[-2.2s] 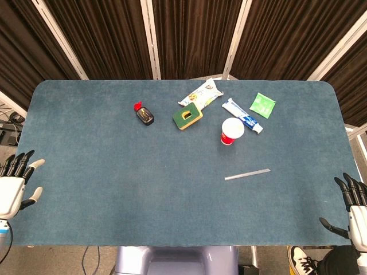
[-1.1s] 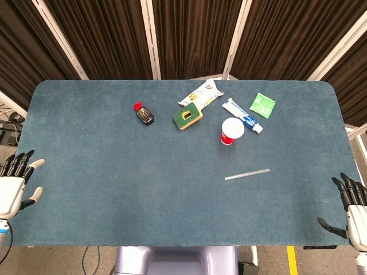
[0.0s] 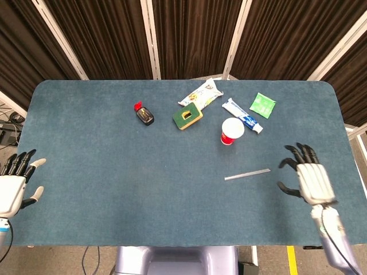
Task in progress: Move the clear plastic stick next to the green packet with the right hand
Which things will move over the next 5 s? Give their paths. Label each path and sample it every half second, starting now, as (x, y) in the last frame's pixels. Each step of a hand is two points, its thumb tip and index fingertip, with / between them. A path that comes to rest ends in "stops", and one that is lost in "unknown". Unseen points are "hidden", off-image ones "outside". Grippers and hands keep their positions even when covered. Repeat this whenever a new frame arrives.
clear plastic stick: (247, 175) (247, 175) (247, 175) (247, 175) (247, 175) (247, 175) (247, 175) (246, 176) (245, 167) (258, 134) (264, 104)
right robot hand: (278, 183)/(280, 167) (245, 177)/(245, 166) (241, 176)/(242, 167) (241, 177)/(242, 169) (242, 178)/(243, 172) (242, 178)/(242, 173) (241, 178)/(241, 174) (240, 178)/(240, 174) (239, 170)/(239, 166) (254, 135)/(255, 131) (263, 104)/(265, 100)

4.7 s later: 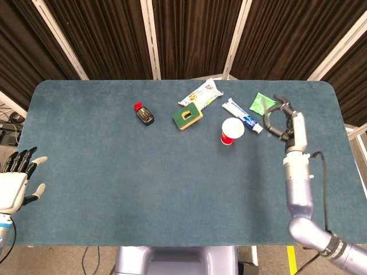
clear plastic stick: (266, 116) (263, 96) (254, 100) (256, 103) (257, 104) (259, 104) (255, 105) (253, 106) (246, 115) (238, 129) (238, 129)
left robot hand: (44, 184)/(46, 158) (43, 183)/(46, 158) (42, 182)/(46, 158) (41, 181)/(46, 158) (40, 180)/(46, 159) stops
right robot hand: (265, 117)/(266, 112) (262, 96)/(265, 92) (251, 100)/(255, 97) (253, 101)/(257, 99) (256, 102)/(260, 101) (257, 101)/(261, 101) (253, 102)/(257, 102) (251, 103)/(255, 103) (246, 106)/(252, 107) (248, 109)/(254, 109) (256, 117)/(263, 112)

